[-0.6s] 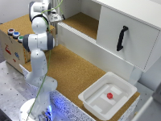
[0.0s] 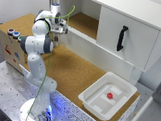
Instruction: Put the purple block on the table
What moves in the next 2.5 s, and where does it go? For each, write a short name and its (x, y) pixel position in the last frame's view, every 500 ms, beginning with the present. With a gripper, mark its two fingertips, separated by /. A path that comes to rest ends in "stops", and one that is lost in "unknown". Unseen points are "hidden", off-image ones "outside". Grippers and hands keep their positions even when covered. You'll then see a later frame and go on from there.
purple block: (56, 39) (60, 48) (61, 55) (62, 58) stops
gripper: (59, 36)/(56, 35) (62, 45)/(60, 44) (63, 53)/(61, 51) (64, 55)/(62, 53) (65, 53)/(62, 51) (64, 51)/(58, 46)

